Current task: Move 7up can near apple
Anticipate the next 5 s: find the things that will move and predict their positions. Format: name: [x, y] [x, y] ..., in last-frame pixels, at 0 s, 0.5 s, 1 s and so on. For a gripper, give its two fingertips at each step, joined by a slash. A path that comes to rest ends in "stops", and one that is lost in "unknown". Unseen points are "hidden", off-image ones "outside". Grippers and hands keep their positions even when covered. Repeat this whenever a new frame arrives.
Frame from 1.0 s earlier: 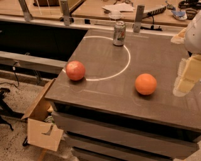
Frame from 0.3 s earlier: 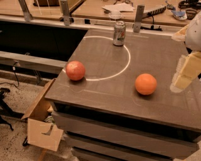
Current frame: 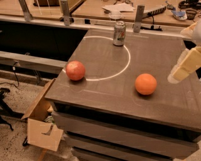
robot gripper with cream fingers: [171, 80]/[182, 33] [167, 62]/[192, 25] [163, 53]/[191, 22] [157, 50]/[185, 22] [148, 46]/[176, 23] [139, 44]/[166, 25] [128, 41]/[151, 26] [119, 40]/[139, 26] [113, 38]/[128, 26] [111, 34]/[119, 27] [113, 30]/[118, 25]

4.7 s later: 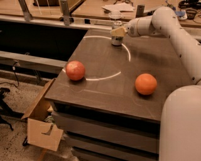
silver 7up can: [117, 33] [120, 29] [125, 31] [127, 37] [119, 47] [115, 49] [109, 54] [103, 60] [99, 63] [97, 64] [98, 65]
robot gripper with cream fingers: [111, 33]/[116, 28] [114, 29]/[119, 24] [119, 31]/[124, 25] [121, 37]/[125, 31] [113, 48]/[118, 40] [108, 50]/[113, 42] [103, 56]/[108, 47] [97, 62]/[102, 53] [93, 65]/[98, 56] [94, 64]/[100, 53] [102, 62]/[114, 43]

